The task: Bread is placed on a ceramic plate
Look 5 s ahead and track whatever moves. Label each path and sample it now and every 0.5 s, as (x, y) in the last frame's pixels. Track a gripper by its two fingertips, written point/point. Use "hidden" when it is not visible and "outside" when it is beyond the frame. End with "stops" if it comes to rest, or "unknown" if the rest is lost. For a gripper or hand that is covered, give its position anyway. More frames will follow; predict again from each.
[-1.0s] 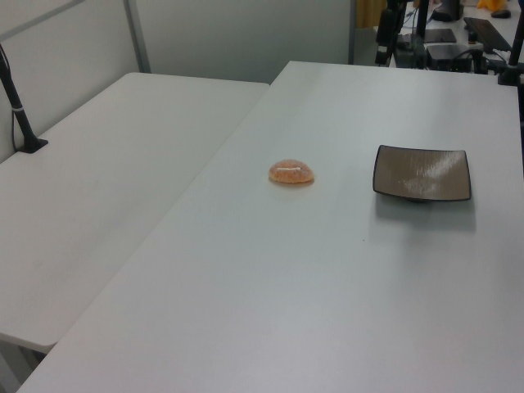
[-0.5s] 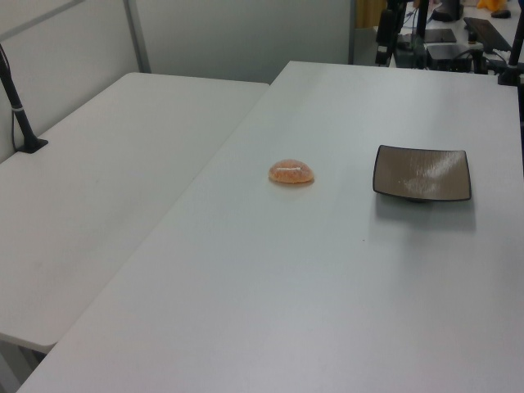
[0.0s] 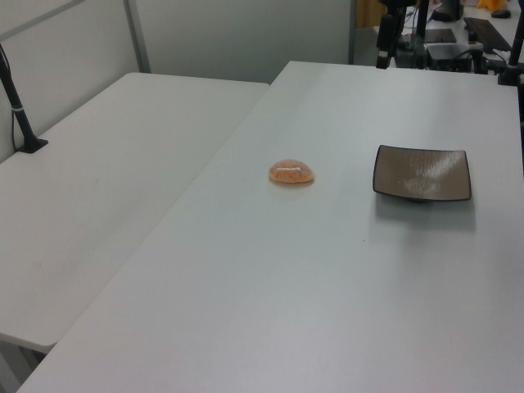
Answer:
bread roll: (292, 172) (292, 172) (292, 172) (292, 172) (292, 172) (292, 172) (292, 172) (292, 172) (292, 173) (291, 174) (292, 161)
gripper: (389, 57)/(381, 69) (387, 65)/(381, 78) (371, 63)/(363, 75) (341, 44)/(331, 56) (307, 54)/(296, 67) (288, 89)/(276, 103) (282, 122)/(271, 137) (282, 140)/(272, 158) (287, 158)/(278, 177) (289, 167)/(281, 184) (285, 174)/(282, 181)

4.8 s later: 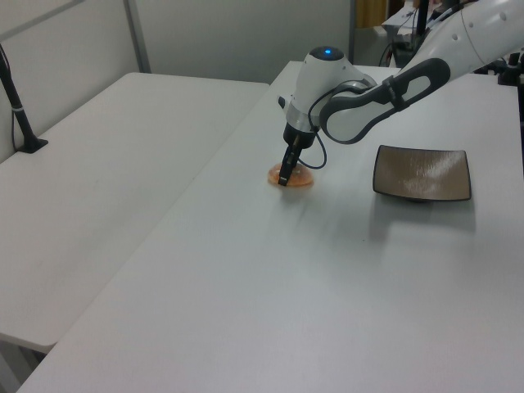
bread roll: (291, 175) (294, 146) (301, 115) (339, 81) (388, 76) (423, 107) (426, 146) (423, 168) (424, 174) (423, 177) (422, 179)
gripper: (288, 171)/(282, 184) (282, 162)/(279, 169) (294, 116)/(290, 122) (333, 84)/(329, 89) (381, 80)/(379, 86) (419, 113)/(418, 119) (421, 150)/(420, 156) (415, 173)/(415, 180) (417, 174)/(416, 184) (417, 163)/(414, 181) (411, 112)/(407, 128)

